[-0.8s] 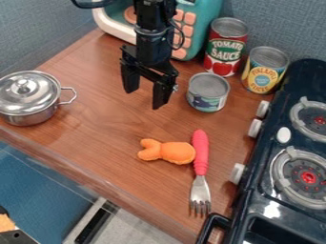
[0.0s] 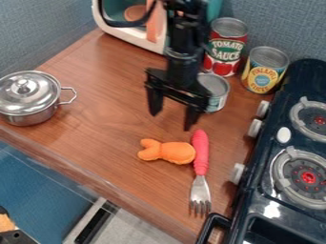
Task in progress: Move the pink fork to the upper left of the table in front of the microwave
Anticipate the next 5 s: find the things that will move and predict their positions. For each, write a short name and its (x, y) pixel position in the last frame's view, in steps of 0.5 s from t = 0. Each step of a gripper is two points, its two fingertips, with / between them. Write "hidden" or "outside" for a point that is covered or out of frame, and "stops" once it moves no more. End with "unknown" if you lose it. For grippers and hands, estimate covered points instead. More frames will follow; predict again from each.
pink-handled fork: (200, 172) (201, 173) (201, 173) (197, 162) (190, 143) (177, 118) (147, 84) (134, 66) (126, 65) (120, 67) (114, 69)
orange plush toy: (167, 151) (167, 151) (167, 151) (165, 151) (163, 149) stops
black robot gripper: (154, 115)/(188, 130) (169, 127)/(201, 140) (184, 140)/(214, 150) (187, 134)/(215, 142) (183, 115)/(207, 121) (169, 92)/(191, 96) (133, 64)/(153, 63) (113, 54)/(130, 51) (102, 56)/(120, 51) (92, 60)/(114, 55) (82, 65)/(109, 58)

